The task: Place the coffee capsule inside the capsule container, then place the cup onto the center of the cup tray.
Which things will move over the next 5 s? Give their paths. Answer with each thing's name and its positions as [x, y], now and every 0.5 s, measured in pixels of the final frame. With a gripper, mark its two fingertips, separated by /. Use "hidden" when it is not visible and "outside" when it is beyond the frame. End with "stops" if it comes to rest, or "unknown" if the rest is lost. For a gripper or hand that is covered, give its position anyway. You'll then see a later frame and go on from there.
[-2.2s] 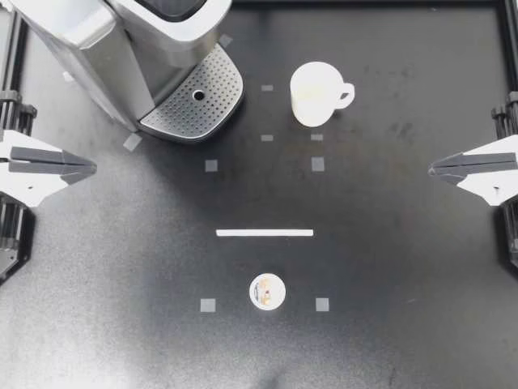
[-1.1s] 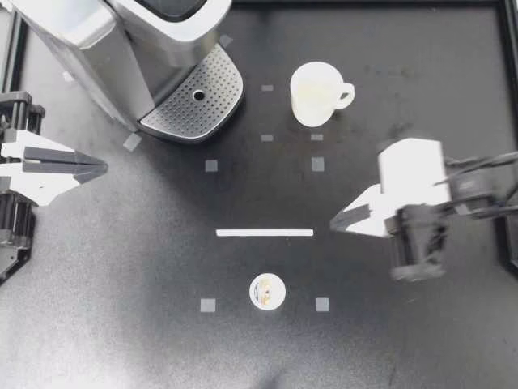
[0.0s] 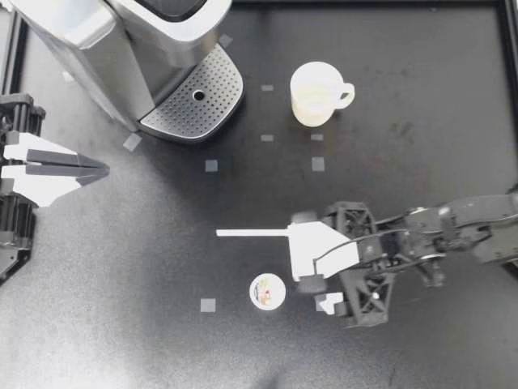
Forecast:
coffee capsule: [267, 292] [267, 292] [267, 292] hidden hidden hidden [266, 288] [282, 248] [309, 209] [338, 180] [338, 178]
robot's left gripper: [101, 172]/[101, 174] [102, 173]/[101, 176] [99, 173]/[99, 175] [99, 173]/[98, 176] [98, 173]/[98, 176] [98, 173]/[98, 176] [101, 174]/[101, 177] [161, 134]/[162, 136] [196, 90]/[196, 92] [213, 76]/[214, 78] [202, 65]/[202, 66]
robot's right gripper: [324, 304]/[317, 246] [302, 309]/[295, 253] [289, 317]/[282, 260] [281, 318]/[274, 261] [275, 319]/[268, 262] [273, 310]/[268, 271] [270, 306]/[268, 268] [291, 261]/[293, 223] [317, 216]/[322, 181] [349, 193]/[353, 157] [350, 191]/[354, 156]

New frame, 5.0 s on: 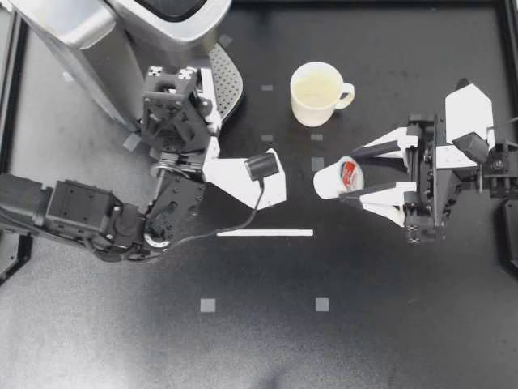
coffee capsule: [338, 178] [338, 177] [338, 177] [337, 176] [337, 175] [335, 173] [314, 118] [276, 55] [236, 18] [220, 12] [210, 13]
silver coffee machine lid: [172, 13] [172, 13] [166, 9] [164, 7] [160, 5] [148, 3] [143, 2] stops
robot's left gripper: [202, 65]/[202, 66] [190, 49]/[191, 50] [188, 34]/[188, 35] outside outside outside outside outside outside stops
robot's right gripper: [350, 191]/[354, 156] [349, 190]/[353, 155] [349, 190]/[354, 155] [350, 189]/[354, 154] [348, 188]/[352, 152] [346, 186]/[350, 150] [342, 181]/[346, 145] [291, 65]/[304, 21] [239, 30]/outside [223, 25]/outside [212, 35]/outside

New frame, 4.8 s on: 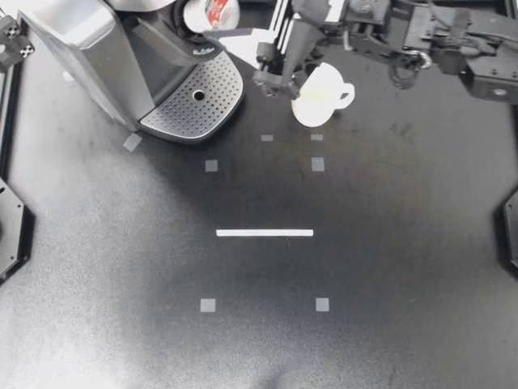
coffee capsule: [211, 13] [207, 13] [205, 13] [204, 13] [203, 14] [200, 16] [199, 18] [199, 17] [197, 15] hidden hidden
silver coffee machine lid: [142, 2] [142, 2] [142, 2] [142, 2] [142, 2] [142, 2] [142, 2] [142, 2] [147, 4] [163, 9] [168, 11]
robot's right gripper: [214, 31]/outside [210, 32]/outside [202, 35]/outside [201, 39]/outside [197, 35]/outside [196, 49]/outside [277, 44]/outside [353, 57]/[365, 7] [360, 55]/[373, 4] [362, 54]/[375, 3] [364, 61]/[376, 10]

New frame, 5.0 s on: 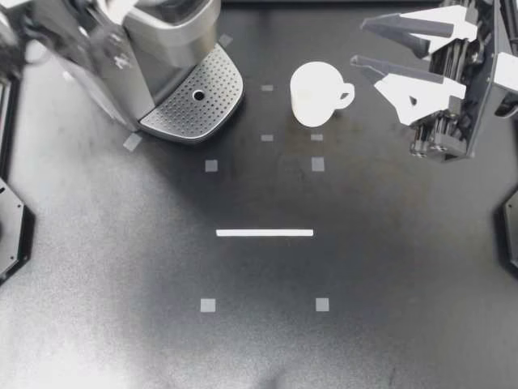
robot's left gripper: outside [182, 16]/[184, 17] outside outside outside outside outside outside outside outside outside
robot's right gripper: [364, 61]/[376, 10] [373, 68]/[384, 18] [381, 69]/[393, 19] [368, 78]/[379, 30] [369, 63]/[383, 25] [384, 77]/[392, 34] [371, 89]/[372, 52] [361, 91]/[363, 55] [358, 97]/[360, 63] [353, 102]/[354, 69] [347, 96]/[348, 79]

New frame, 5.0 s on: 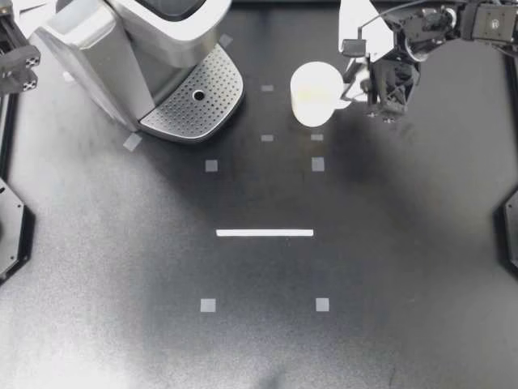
white cup: [318, 94] [295, 119] [254, 103] [226, 92] [222, 91] [215, 88] [207, 83] [204, 81] stops
robot's left gripper: outside [73, 0]/[75, 3] [60, 9]/[61, 11] [48, 14]/[50, 16] [51, 18]/[53, 20] [53, 21]/[55, 23] [53, 22]/[55, 25] [54, 23]/[55, 25] [54, 23]/[55, 25] [52, 8]/[53, 10] outside
robot's right gripper: [347, 96]/[348, 79] [326, 118]/[327, 108] [277, 110]/[281, 100] [256, 104]/[260, 93] [252, 98]/[255, 88] [246, 94]/[249, 83] [238, 88]/[240, 78] [232, 88]/[235, 71] [228, 101]/[238, 59] [252, 105]/[263, 60] [282, 139]/[294, 87]

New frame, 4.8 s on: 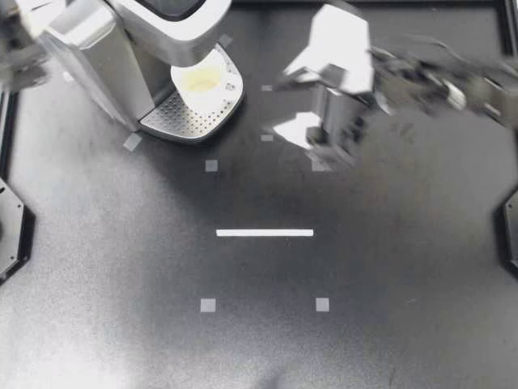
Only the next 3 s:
robot's right gripper: [267, 127]/[278, 77] [291, 141]/[304, 96] [294, 153]/[304, 113] stops

